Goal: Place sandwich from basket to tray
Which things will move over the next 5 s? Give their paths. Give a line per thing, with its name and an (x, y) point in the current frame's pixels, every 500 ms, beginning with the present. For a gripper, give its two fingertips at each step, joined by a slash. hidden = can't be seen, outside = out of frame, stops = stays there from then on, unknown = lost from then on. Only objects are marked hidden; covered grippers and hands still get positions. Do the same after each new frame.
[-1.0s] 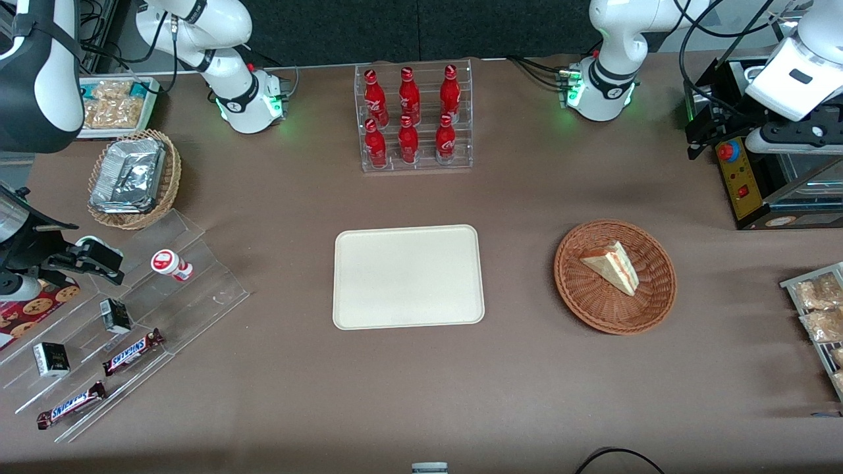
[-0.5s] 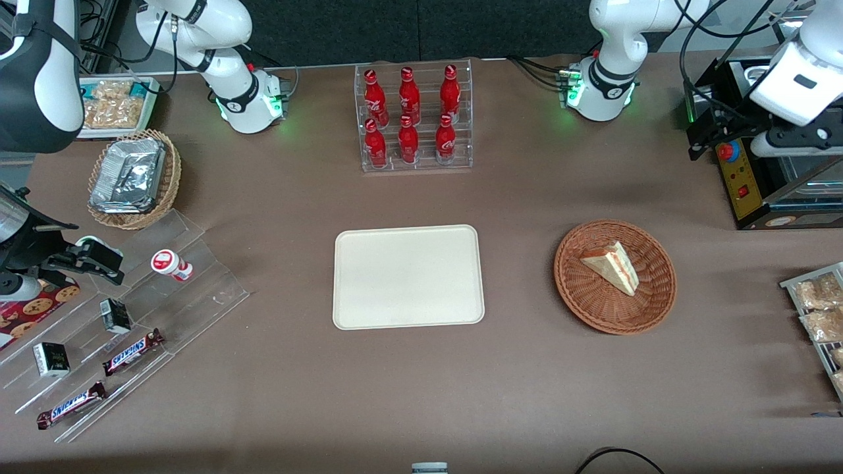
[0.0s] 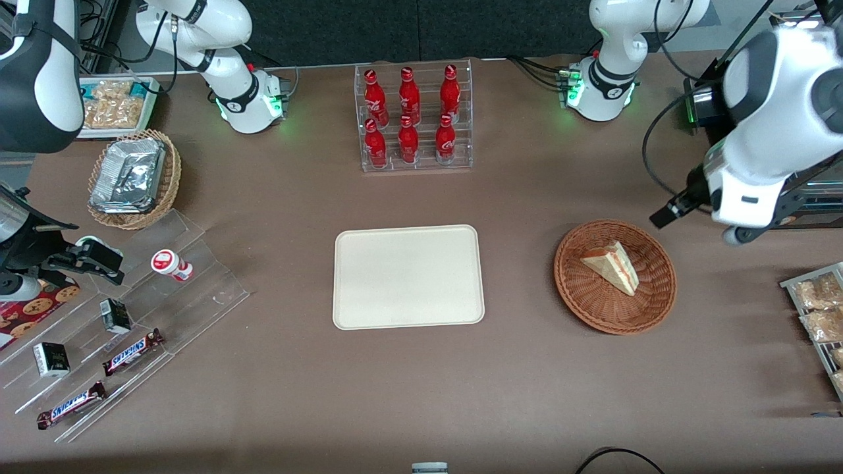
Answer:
triangular sandwich: (613, 267) (613, 267) (613, 267) (613, 267) (613, 268) (607, 272) (544, 276) (482, 282) (435, 282) (406, 277) (411, 284)
gripper: (656, 222)/(692, 196) (636, 246)/(662, 219) (615, 264)/(635, 237) (600, 265)/(620, 239) (601, 260)/(611, 248) (603, 259)/(609, 252) (536, 256)/(541, 251) (465, 258)/(471, 255) (429, 259)/(435, 258) (404, 257)/(410, 257) (409, 267)/(415, 266)

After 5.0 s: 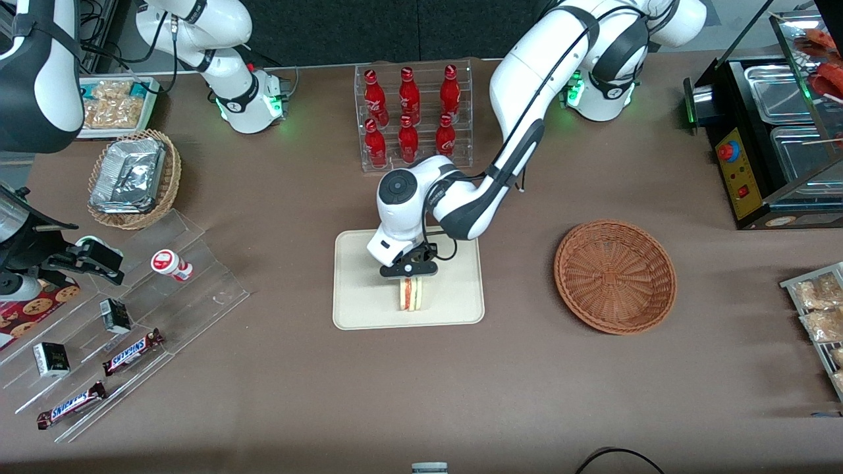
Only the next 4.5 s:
gripper: (409, 267)/(415, 266) (401, 268)/(420, 266) (395, 279)/(430, 274) (430, 281)/(469, 276) (512, 265)/(553, 263) (600, 231)/(643, 232) (658, 186)/(707, 187) (677, 172)/(731, 172) (682, 173)/(737, 173) (694, 178)/(751, 178)

